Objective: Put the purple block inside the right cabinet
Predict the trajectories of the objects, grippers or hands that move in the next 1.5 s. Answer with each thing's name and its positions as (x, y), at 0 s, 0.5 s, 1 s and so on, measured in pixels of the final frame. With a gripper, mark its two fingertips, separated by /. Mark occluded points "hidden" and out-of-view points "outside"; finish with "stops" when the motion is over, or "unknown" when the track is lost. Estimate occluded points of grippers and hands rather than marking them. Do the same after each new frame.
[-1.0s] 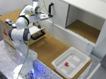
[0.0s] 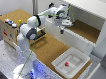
purple block: (62, 32) (66, 31) (70, 31) (72, 32)
gripper: (64, 29)/(61, 29) (71, 29)/(68, 29) (72, 29)/(70, 28) (74, 29)/(72, 28)

